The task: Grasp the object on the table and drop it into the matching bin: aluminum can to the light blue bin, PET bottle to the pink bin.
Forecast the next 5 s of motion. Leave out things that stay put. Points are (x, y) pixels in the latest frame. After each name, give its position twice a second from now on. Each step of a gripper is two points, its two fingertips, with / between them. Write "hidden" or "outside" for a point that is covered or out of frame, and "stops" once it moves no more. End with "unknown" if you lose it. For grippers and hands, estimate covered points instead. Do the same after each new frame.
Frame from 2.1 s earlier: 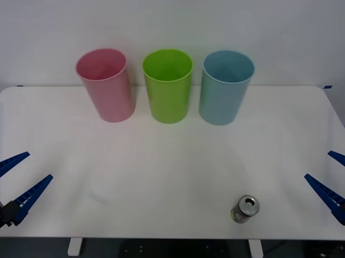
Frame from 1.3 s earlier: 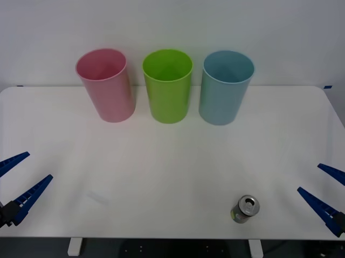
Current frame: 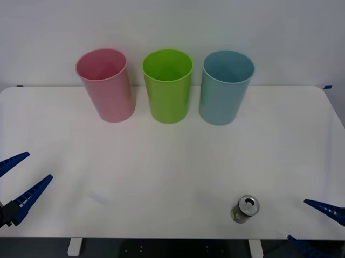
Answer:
black aluminum soda can: (245, 210) (245, 210) (245, 210) (245, 210) (245, 210) (246, 210) (248, 204) (250, 185) (254, 158) (260, 132) (263, 107)
robot's right gripper: (292, 236)/(307, 203) (273, 234)/(289, 201) (254, 233)/(270, 201) (239, 229)/(255, 199) (228, 222)/(246, 194) (235, 211)/(241, 202) (238, 205)/(239, 203) (238, 182)/(240, 180) (245, 153)/(246, 151) (251, 128)/(253, 127) (253, 104)/(254, 102)

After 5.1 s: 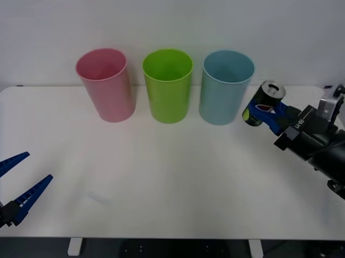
black aluminum soda can: (263, 104) (259, 73) (250, 54) (240, 44) (236, 40) hidden hidden hidden hidden hidden hidden
robot's right gripper: (252, 99)/(254, 98) (248, 68)/(250, 67) (239, 49)/(241, 48) (230, 39)/(232, 38) (229, 37)/(231, 36) (218, 39)/(241, 34) (221, 47)/(249, 38) (229, 80)/(254, 65) (247, 124)/(271, 99) (259, 163)/(277, 132) (258, 191)/(270, 157)

